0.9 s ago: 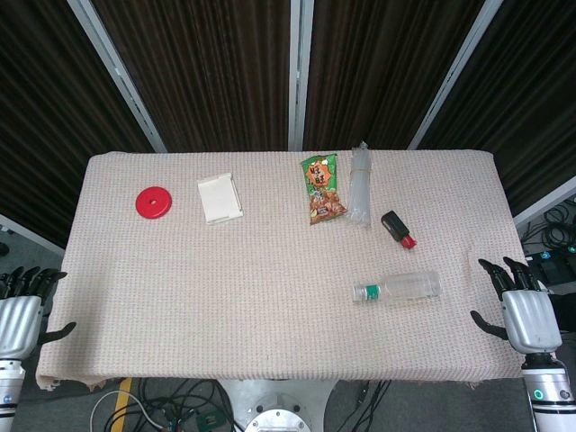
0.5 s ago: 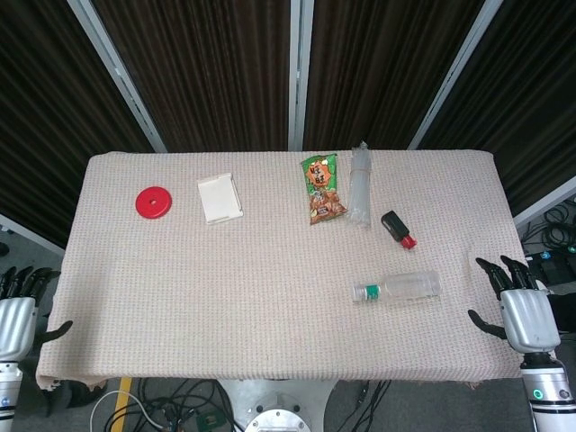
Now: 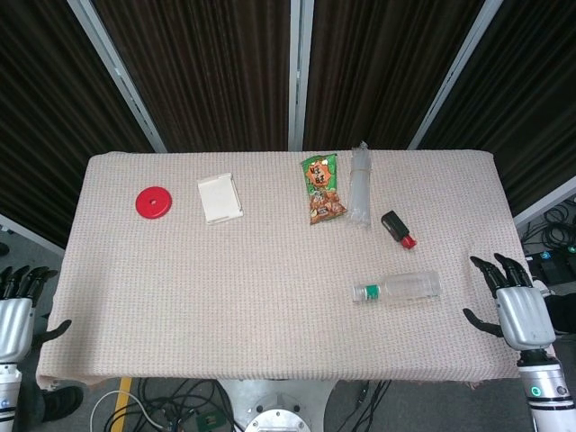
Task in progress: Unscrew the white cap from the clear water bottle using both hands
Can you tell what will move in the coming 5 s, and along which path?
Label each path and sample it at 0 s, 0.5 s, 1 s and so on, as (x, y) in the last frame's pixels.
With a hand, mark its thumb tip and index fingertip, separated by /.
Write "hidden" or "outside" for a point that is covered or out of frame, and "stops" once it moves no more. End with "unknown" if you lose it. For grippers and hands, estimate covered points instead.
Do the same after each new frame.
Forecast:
clear water bottle: (401, 287) (401, 287) (401, 287) (397, 286) (340, 279) (296, 274) (279, 275) (276, 276) stops
white bottle cap: (356, 293) (356, 293) (356, 293) (352, 291) (294, 286) (250, 282) (233, 283) (231, 284) stops
left robot hand: (70, 320)/(58, 272) (68, 322)/(55, 274) (66, 322)/(52, 274) (71, 320)/(59, 272) (128, 300)/(129, 248) (191, 294)/(198, 241) (222, 294)/(233, 241) (233, 296)/(244, 242) stops
right robot hand: (464, 310)/(471, 257) (421, 306)/(412, 256) (410, 305)/(399, 261) (401, 299)/(395, 272) (344, 292)/(336, 264) (301, 288)/(292, 258) (285, 287)/(276, 259) (283, 289)/(273, 260) stops

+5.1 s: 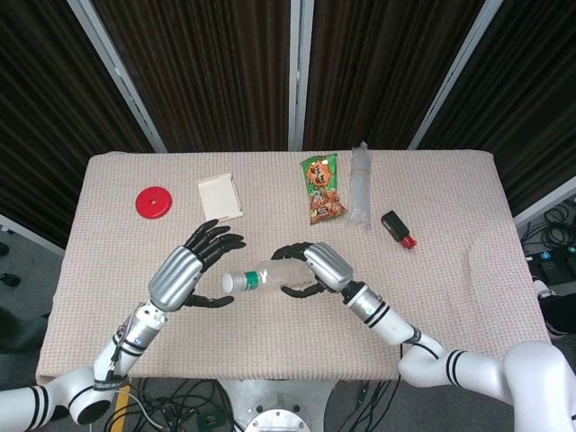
clear water bottle: (274, 274) (271, 278) (272, 277) (275, 276) (276, 275) (276, 274) (277, 273) (278, 273) (288, 271) (315, 270) (321, 275)
white bottle cap: (229, 283) (226, 287) (228, 286) (229, 285) (229, 283) (229, 281) (230, 280) (230, 280) (218, 276) (187, 272) (193, 281)
left robot hand: (233, 298)/(246, 244) (236, 298)/(248, 244) (235, 298)/(247, 245) (234, 302)/(247, 250) (231, 298)/(241, 261) (230, 295)/(238, 268) (233, 293)/(238, 270) (234, 293)/(238, 272) (221, 289)/(225, 267) (186, 282)/(192, 261) (178, 289)/(186, 260)
right robot hand: (281, 287)/(271, 259) (279, 291)/(269, 263) (281, 290)/(270, 262) (282, 288)/(272, 260) (283, 287)/(273, 259) (283, 287)/(273, 258) (283, 286)/(273, 258) (285, 286)/(275, 257) (295, 284)/(285, 255) (323, 283)/(314, 255) (333, 286)/(322, 258)

